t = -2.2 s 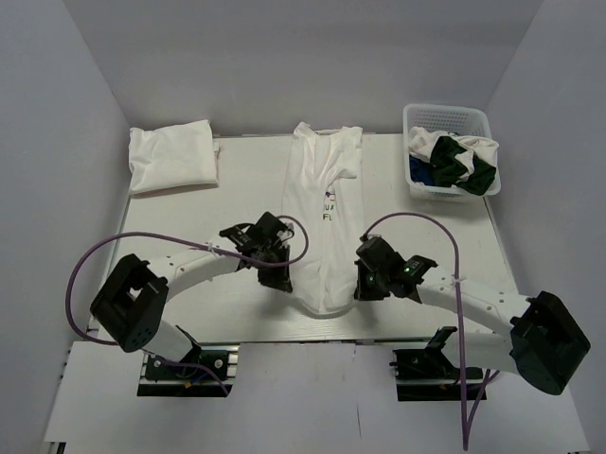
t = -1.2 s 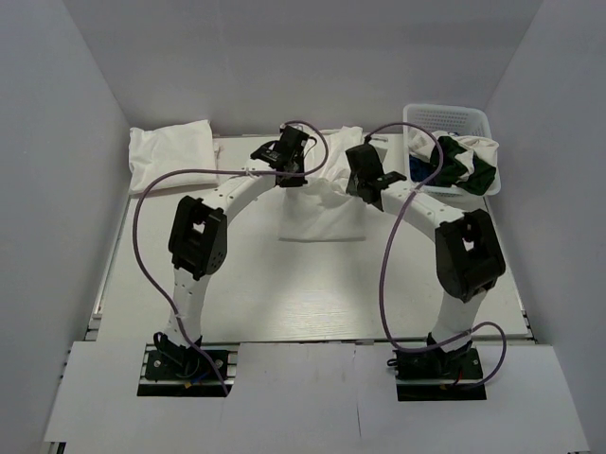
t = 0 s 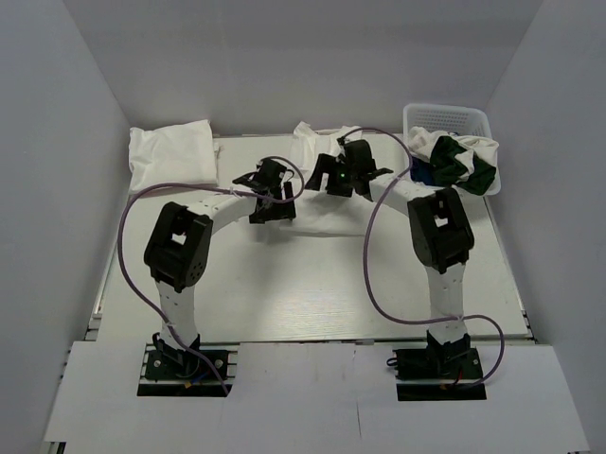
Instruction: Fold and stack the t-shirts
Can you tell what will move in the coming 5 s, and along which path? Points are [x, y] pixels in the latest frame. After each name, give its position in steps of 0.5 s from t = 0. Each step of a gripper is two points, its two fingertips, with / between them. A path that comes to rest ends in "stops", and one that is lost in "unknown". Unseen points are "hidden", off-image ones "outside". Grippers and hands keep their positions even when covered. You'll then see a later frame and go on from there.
white printed t-shirt: [325, 182] [325, 182] [325, 182] [325, 182] [325, 182] [325, 182] [324, 195] [324, 200] [326, 189] [328, 177] [330, 169]
robot's left gripper: [265, 221]/[290, 218] [263, 233]/[286, 229] [277, 237]/[292, 234] [287, 236]/[287, 236] [274, 237]/[291, 234] [279, 227]/[287, 226] [286, 249]/[286, 249] [295, 221]/[295, 221] [294, 167]/[294, 167] [289, 148]/[289, 148] [300, 137]/[305, 136]
robot's right gripper: [307, 186]/[328, 191] [322, 166]/[345, 172] [354, 223]/[378, 232] [355, 232]/[359, 234] [357, 234]/[357, 234] [358, 234]/[358, 234] [362, 246]/[362, 246] [370, 224]/[370, 224] [365, 177]/[365, 177] [364, 150]/[364, 150] [361, 133]/[363, 134]

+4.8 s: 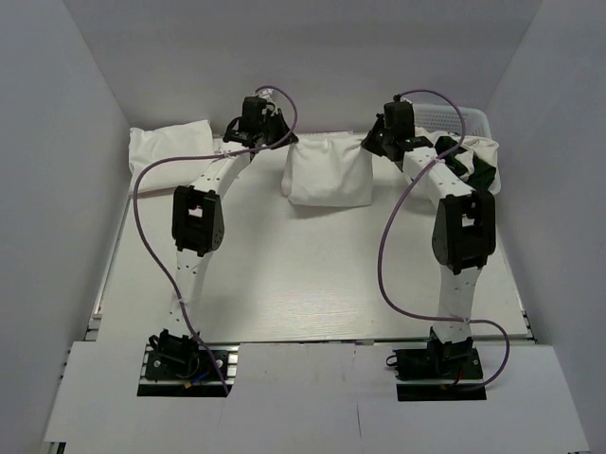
white printed t-shirt: [329, 171] [331, 166] [331, 166] [333, 166] [336, 167] [340, 173] [338, 178] [327, 224] [314, 236] [315, 233] [316, 228]
robot's left gripper: [297, 140]/[297, 140] [292, 138]/[310, 133] [296, 132]/[316, 129] [318, 192]/[335, 189] [291, 193]/[310, 186] [310, 179]/[330, 175] [314, 182]/[332, 178] [303, 234]/[324, 232] [274, 212]/[300, 207] [285, 210]/[291, 210] [286, 203]/[286, 203]
robot's right gripper: [364, 143]/[364, 143] [347, 130]/[366, 139] [340, 139]/[362, 145] [343, 164]/[362, 174] [342, 177]/[361, 186] [343, 186]/[364, 192] [339, 185]/[358, 192] [332, 229]/[352, 230] [345, 221]/[369, 221] [351, 222]/[375, 226] [364, 209]/[364, 209]

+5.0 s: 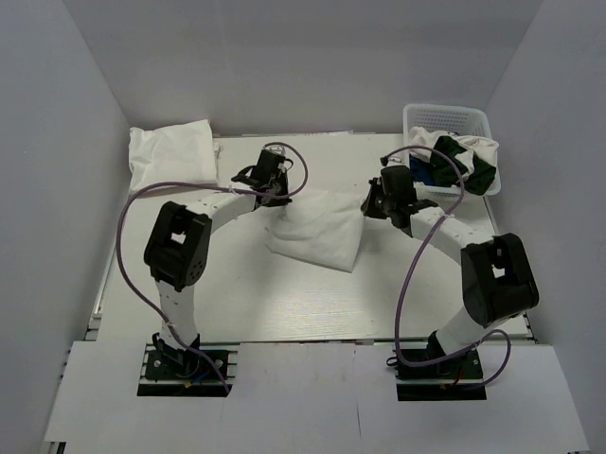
white printed t-shirt: [316, 228] [316, 223] [316, 219] [316, 219] [322, 220] [291, 194] [247, 159] [218, 135] [207, 131] [185, 131] [179, 144]
robot's left gripper: [286, 200]/[286, 200] [286, 192]/[286, 192] [277, 189]/[303, 185] [277, 209]/[301, 208] [301, 210]/[301, 210] [263, 175]/[264, 175] [210, 140]/[210, 140] [201, 119]/[202, 119] [198, 117]/[199, 117] [169, 112]/[170, 112] [159, 137]/[159, 137]
robot's right gripper: [364, 207]/[364, 207] [363, 201]/[364, 201] [354, 198]/[379, 204] [353, 210]/[378, 215] [353, 212]/[377, 217] [363, 208]/[388, 212] [365, 201]/[390, 205] [362, 206]/[387, 209] [359, 206]/[384, 209] [354, 206]/[378, 209] [354, 205]/[378, 209]

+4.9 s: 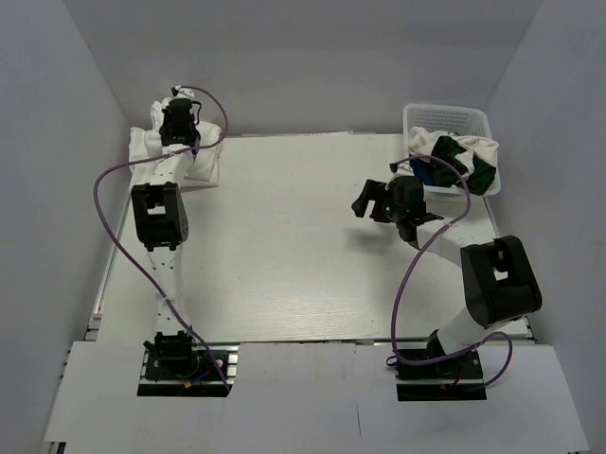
white printed t-shirt: [180, 143] [177, 147] [174, 151] stops
robot's left gripper: [163, 130]/[164, 130] [150, 139]/[151, 139] [128, 150]/[148, 148] [127, 133]/[157, 124] [147, 157]/[173, 148] [142, 165]/[168, 156] [125, 155]/[152, 146] [134, 168]/[159, 159] [126, 129]/[154, 119] [184, 169]/[209, 165] [172, 156]/[199, 152]
robot's right gripper: [354, 205]/[378, 209] [353, 206]/[378, 211] [351, 206]/[376, 210] [350, 207]/[374, 210] [349, 205]/[373, 208] [348, 211]/[372, 214] [347, 210]/[370, 212] [347, 211]/[371, 213] [347, 213]/[370, 215] stops

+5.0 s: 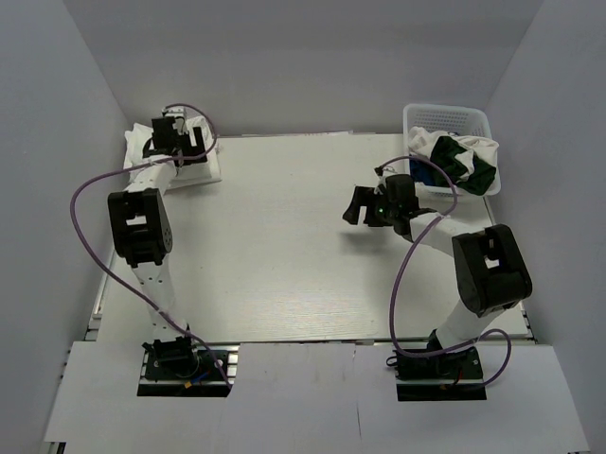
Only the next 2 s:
robot's left gripper: [175, 159]/[201, 155] [138, 161]/[165, 153] [142, 171]/[166, 161] [136, 137]/[161, 120] [198, 204]/[216, 190]
robot's right gripper: [344, 216]/[367, 217] [340, 211]/[362, 213] [340, 211]/[363, 212] [341, 195]/[362, 195] [340, 206]/[359, 208]

